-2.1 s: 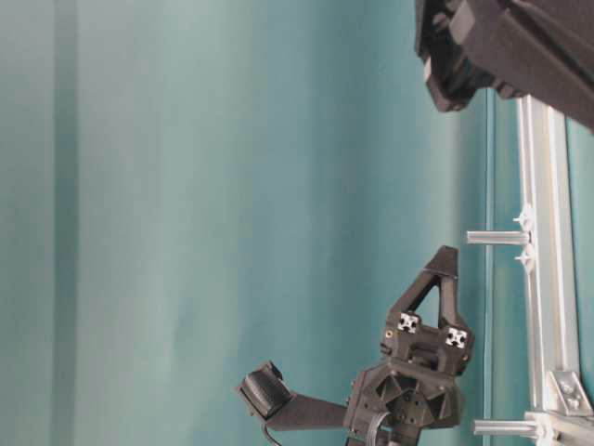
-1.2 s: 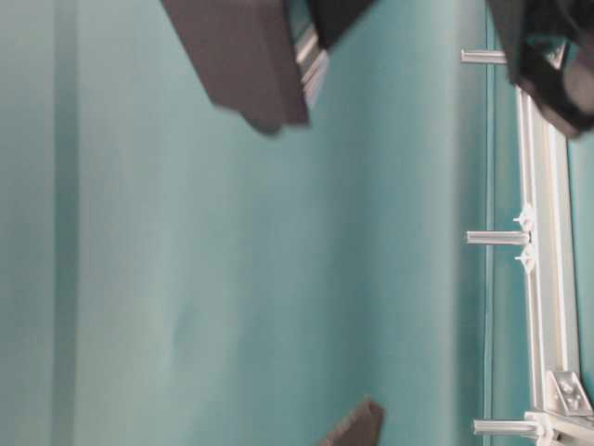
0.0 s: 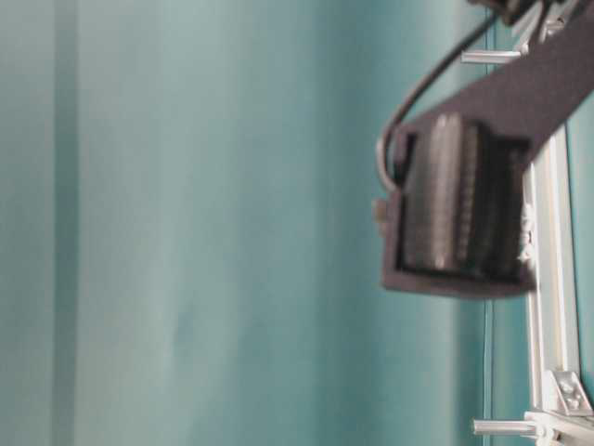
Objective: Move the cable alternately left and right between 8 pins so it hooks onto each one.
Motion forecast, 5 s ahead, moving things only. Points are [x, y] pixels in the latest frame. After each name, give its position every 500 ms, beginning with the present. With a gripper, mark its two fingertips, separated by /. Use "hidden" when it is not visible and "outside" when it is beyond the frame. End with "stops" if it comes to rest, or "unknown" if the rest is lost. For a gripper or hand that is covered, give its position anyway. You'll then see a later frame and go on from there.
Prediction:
white flat cable: hidden hidden hidden hidden [591, 192] [590, 237] hidden hidden hidden hidden hidden
robot's right gripper: outside outside outside outside outside outside/[592, 277] outside outside outside outside outside

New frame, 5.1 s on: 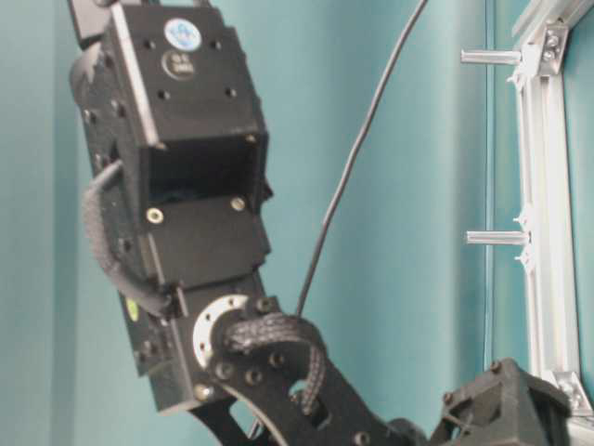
white flat cable: hidden hidden [589, 365] [575, 359] [562, 391] hidden hidden hidden hidden [503, 421] [511, 407]
robot's right gripper: outside outside outside [525, 376]/[524, 353] outside/[528, 426] outside outside outside outside/[485, 444] [476, 420]/[478, 400] [494, 380]/[497, 359]

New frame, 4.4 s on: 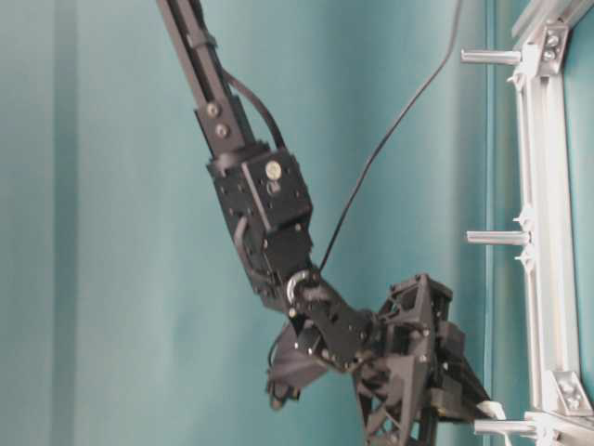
white flat cable: [502, 424] [510, 409] [518, 394] [529, 370] [539, 349] [535, 361] [531, 370] [528, 340] [508, 290] [492, 263] [488, 249]
robot's right gripper: [480, 425]/[481, 405] [492, 385]/[495, 364] [514, 360]/[516, 339] [531, 310]/[534, 288] [531, 264]/[534, 242] [526, 297]/[532, 276] [531, 305]/[537, 285] [516, 285]/[521, 268] [467, 144]/[469, 128] [438, 94]/[439, 79] [435, 67]/[433, 53]

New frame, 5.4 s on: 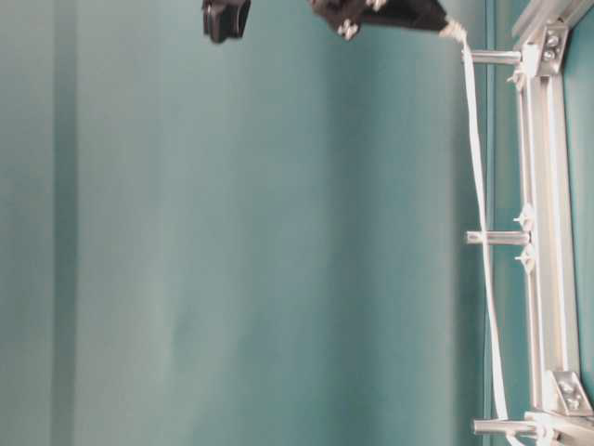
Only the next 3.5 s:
white flat cable: [484, 234] [494, 224] [511, 234] [513, 229] [519, 229] stops
robot's right gripper: [440, 23]/[439, 10] [428, 11]/outside [429, 42]/[425, 31] [468, 18]/[465, 6] [479, 19]/[483, 2] [503, 14]/outside [521, 11]/outside [527, 21]/outside

